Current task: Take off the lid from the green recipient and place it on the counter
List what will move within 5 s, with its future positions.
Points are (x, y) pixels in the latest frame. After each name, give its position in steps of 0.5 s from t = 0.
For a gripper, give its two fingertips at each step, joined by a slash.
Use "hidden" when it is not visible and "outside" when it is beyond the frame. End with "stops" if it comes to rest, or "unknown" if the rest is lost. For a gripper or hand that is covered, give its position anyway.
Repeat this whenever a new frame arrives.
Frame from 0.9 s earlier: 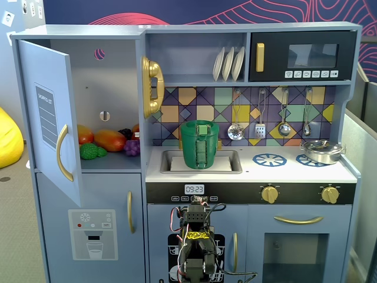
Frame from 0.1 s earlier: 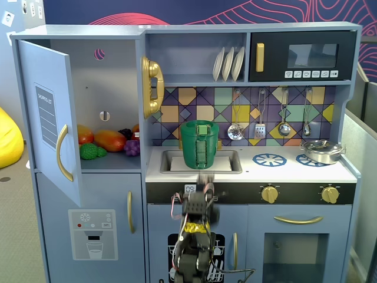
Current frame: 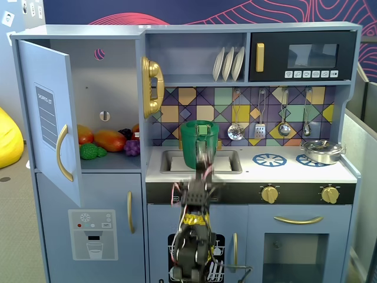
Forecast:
green lid: (200, 127) (200, 127) (200, 127) (200, 127) (199, 125) (198, 123) (210, 127) (241, 141) (266, 154) (264, 163) (262, 166)
robot gripper: (200, 167)/(209, 167) (194, 136)/(211, 136) (197, 129)/(216, 129) (198, 127)/(214, 127) (197, 126)/(211, 126) (196, 124)/(208, 124) (206, 128)/(217, 129) (233, 141)/(243, 143) (254, 154)/(265, 157) (253, 162)/(263, 165) (240, 150)/(253, 153)

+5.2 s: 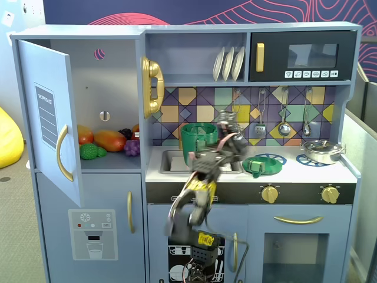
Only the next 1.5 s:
robot gripper: (233, 139)/(246, 143) (221, 161)/(232, 164) (210, 184)/(218, 185) (198, 206)/(204, 206)

